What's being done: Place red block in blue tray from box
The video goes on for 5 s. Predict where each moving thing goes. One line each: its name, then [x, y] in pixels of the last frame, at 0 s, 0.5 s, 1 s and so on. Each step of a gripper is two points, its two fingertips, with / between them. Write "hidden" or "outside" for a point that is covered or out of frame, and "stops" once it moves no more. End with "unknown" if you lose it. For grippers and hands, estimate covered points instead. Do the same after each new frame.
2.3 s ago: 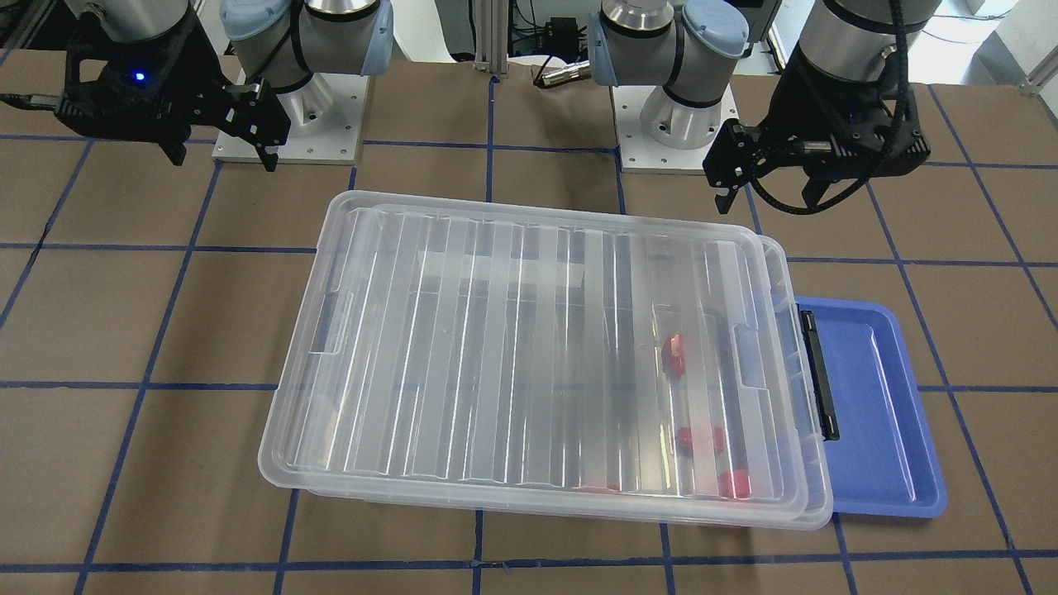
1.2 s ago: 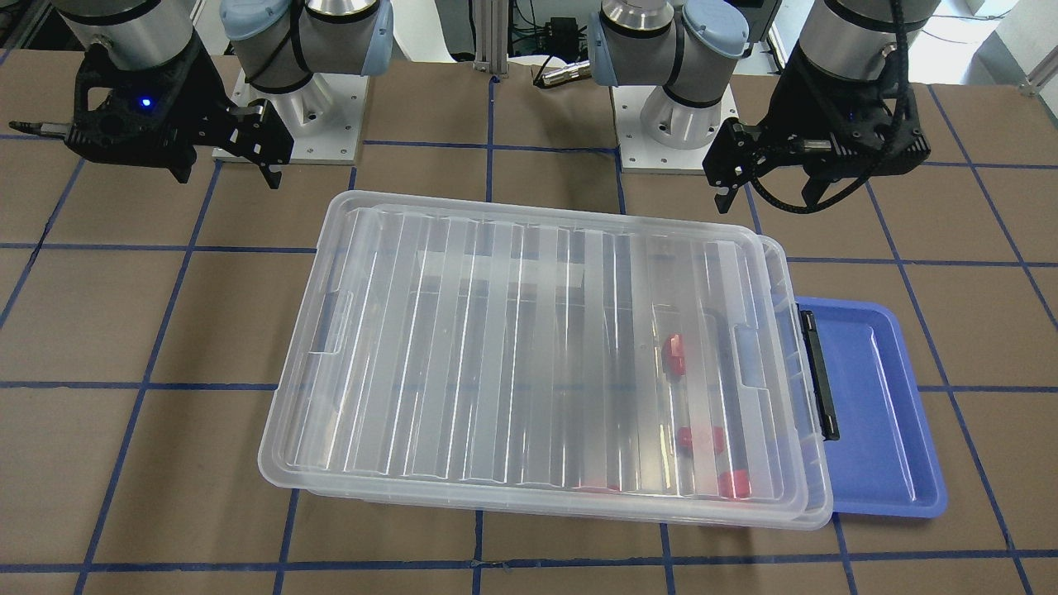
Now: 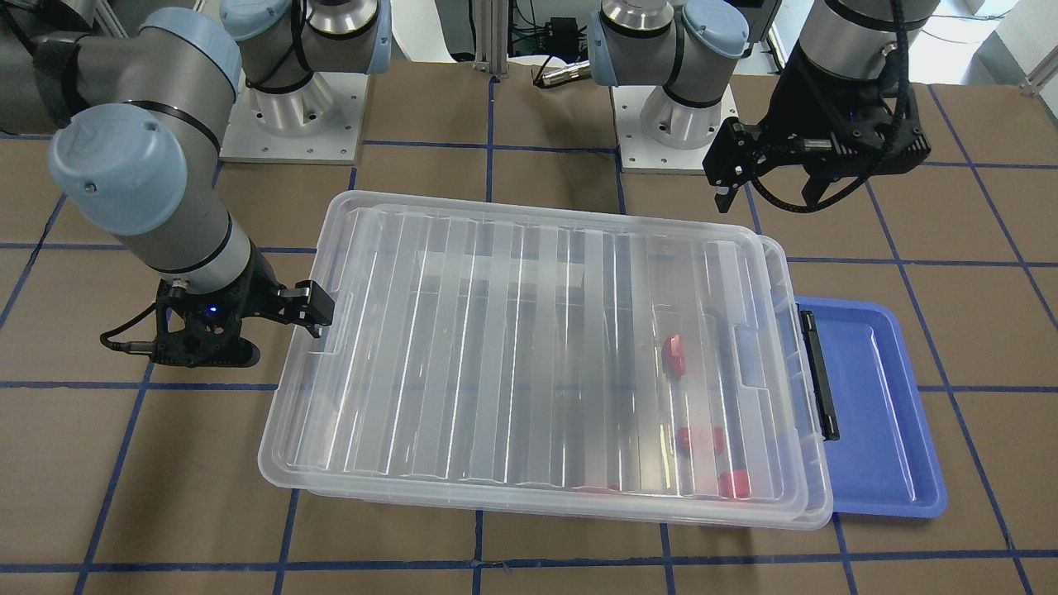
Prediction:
clear plastic box lid: [547, 354] [547, 354] [530, 352] [503, 350] [474, 348] [445, 346] [417, 344] [386, 342] [375, 342] stops
robot's right gripper: [315, 329]/[241, 327] [310, 336]/[236, 334] [297, 338]/[222, 335] [275, 341]/[200, 337] [247, 343]/[170, 341] [209, 342]/[130, 341] [186, 340]/[106, 342] [156, 338]/[75, 342] [146, 338]/[64, 342] [140, 334]/[57, 338] [133, 274]/[46, 270]

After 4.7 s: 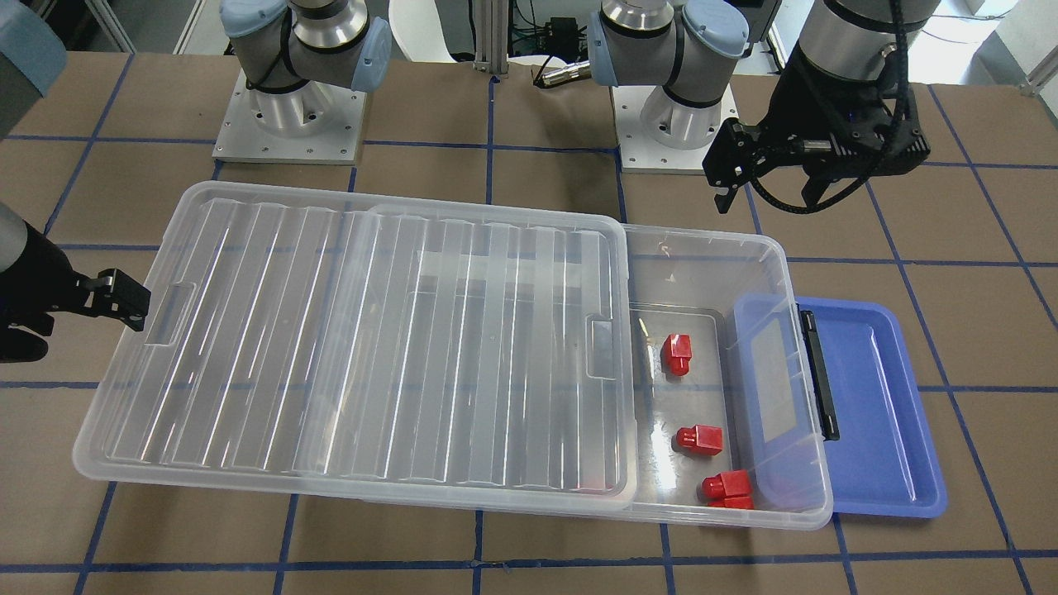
robot's left gripper: [803, 202]/[723, 208] [789, 213]/[712, 218] [751, 249]/[681, 255] [733, 301]/[668, 305] [718, 326]/[657, 330] [709, 331]/[649, 334] [708, 330]/[649, 333] [707, 333]/[650, 337] [708, 334]/[652, 339] [705, 340]/[651, 345] [702, 345]/[649, 349]
robot's right gripper: [138, 322]/[53, 325] [134, 243]/[47, 235] [156, 209]/[68, 199] [164, 209]/[78, 200] [172, 212]/[89, 203] stops

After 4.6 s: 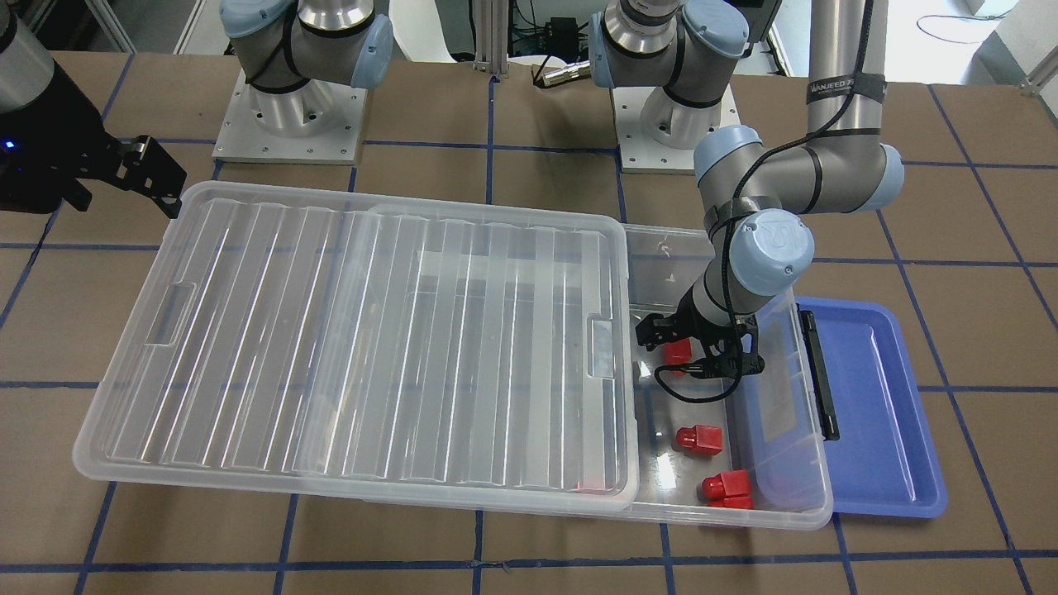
clear plastic box lid: [367, 340] [367, 340] [367, 340] [367, 340] [367, 340] [367, 340] [367, 340] [371, 340] [375, 340] [380, 340] [419, 343]
red block: [676, 354] [676, 354] [677, 353] [692, 340] [735, 333] [816, 334] [897, 335] [885, 351] [867, 368] [848, 385] [846, 387]
robot's left gripper: [705, 340]/[650, 345] [701, 345]/[649, 350] [685, 351]/[663, 353] [693, 343]/[672, 345] [725, 312]/[701, 314] [831, 290]/[805, 291] [906, 327]/[881, 325] [888, 374]/[867, 372] [867, 383]/[847, 381] [886, 380]/[847, 374] [920, 335]/[861, 327]
robot's right gripper: [174, 212]/[90, 203] [173, 212]/[89, 203] [171, 214]/[87, 205] [171, 215]/[86, 207] [170, 216]/[85, 207] [156, 218]/[74, 208] [99, 259]/[20, 246] [97, 304]/[20, 295] [112, 314]/[38, 305] [137, 313]/[63, 307] [172, 317]/[97, 316]

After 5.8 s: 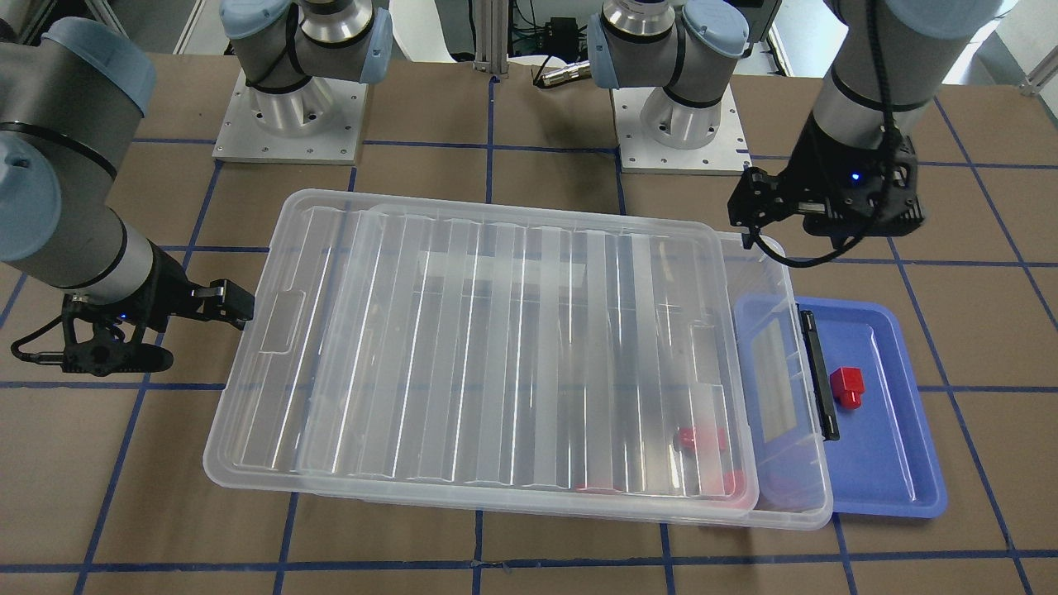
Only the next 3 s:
clear plastic box lid: [488, 349] [516, 351] [542, 354] stops
robot's left gripper: [830, 244]/[749, 244] [786, 213]/[704, 215] [814, 205]/[734, 208] [813, 205]/[734, 208] [799, 203]/[719, 203] stops
robot's right gripper: [240, 321]/[166, 322] [269, 324]/[196, 323] [286, 326]/[213, 324] [288, 327]/[215, 325] [269, 306]/[189, 304] [253, 220]/[167, 212] [271, 197]/[186, 189]

